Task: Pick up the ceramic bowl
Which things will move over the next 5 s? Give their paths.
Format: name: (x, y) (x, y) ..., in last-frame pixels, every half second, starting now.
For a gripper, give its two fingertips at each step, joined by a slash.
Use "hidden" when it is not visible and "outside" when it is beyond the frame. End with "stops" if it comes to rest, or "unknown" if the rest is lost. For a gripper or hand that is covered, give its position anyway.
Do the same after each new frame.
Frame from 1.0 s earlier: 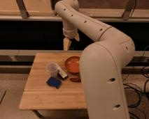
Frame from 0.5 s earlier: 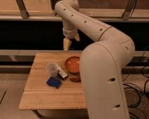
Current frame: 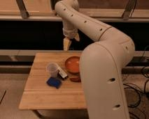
robot's right gripper: (77, 44)/(67, 54) (77, 44)/(67, 54) (77, 44)/(67, 54) (77, 42)/(69, 53) (80, 43)/(72, 53) (83, 45)/(76, 54) (83, 44)/(76, 54) (82, 52)/(75, 61) (84, 57)/(78, 65) (84, 58)/(78, 66) (83, 56)/(78, 65)

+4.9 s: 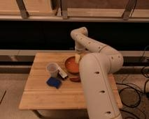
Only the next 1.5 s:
robot's right gripper: (83, 56)/(78, 65) (83, 58)/(77, 67) (82, 61)/(77, 69) (80, 64)/(78, 66)

